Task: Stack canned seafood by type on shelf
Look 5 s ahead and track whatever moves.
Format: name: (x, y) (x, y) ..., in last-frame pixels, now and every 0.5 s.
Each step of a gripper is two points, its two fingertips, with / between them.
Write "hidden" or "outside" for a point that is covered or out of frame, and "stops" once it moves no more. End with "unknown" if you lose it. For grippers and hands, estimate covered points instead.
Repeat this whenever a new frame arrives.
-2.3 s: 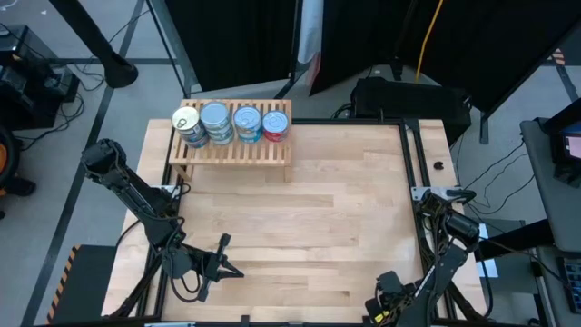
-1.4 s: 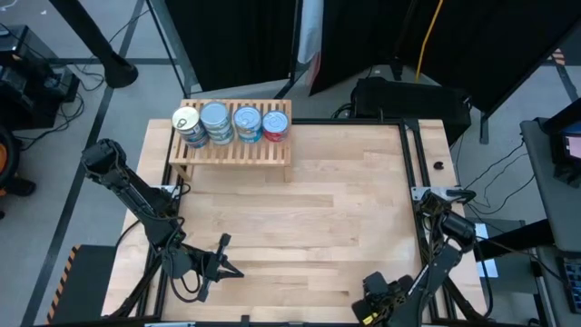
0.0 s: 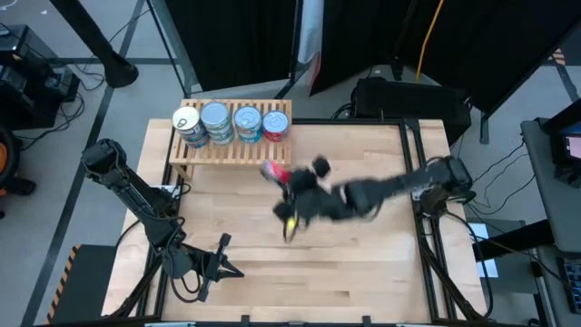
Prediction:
red seafood can: (275, 173) (272, 129) (270, 106) (270, 116) (271, 119) (271, 114) (271, 118) (274, 116) stops
robot's left gripper: (243, 277)/(243, 277) (249, 258)/(249, 259) (247, 263)/(247, 263) (247, 264)/(247, 265) (246, 266)/(246, 266) (246, 269)/(246, 270) (246, 269)/(246, 270) (246, 269)/(245, 270) (246, 269)/(245, 270) (255, 245)/(255, 246) (264, 221)/(264, 221)
robot's right gripper: (278, 180)/(285, 173) (272, 111)/(278, 107) (269, 113)/(275, 110) (272, 119)/(277, 116) (271, 125)/(276, 121) (272, 119)/(278, 116) (271, 122)/(278, 119) (274, 119)/(286, 112) (275, 122)/(290, 109) (300, 158)/(304, 144) (329, 182)/(329, 181)

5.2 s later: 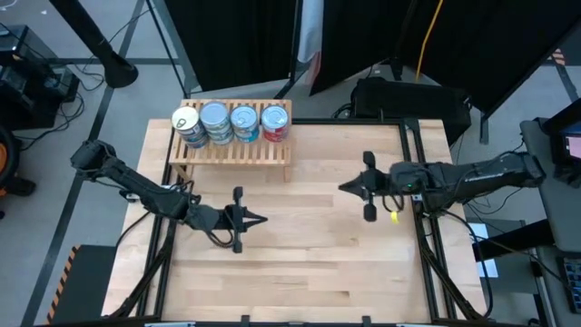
robot's left gripper: (267, 220)/(267, 221) (267, 208)/(267, 209) (257, 206)/(257, 207) (246, 206)/(246, 206) (238, 201)/(238, 202) (231, 197)/(231, 197) (227, 197)/(227, 198) stops
robot's right gripper: (337, 188)/(337, 188) (351, 191)/(351, 191) (355, 194)/(355, 194) (356, 194)/(356, 194) (363, 191)/(363, 191) stops

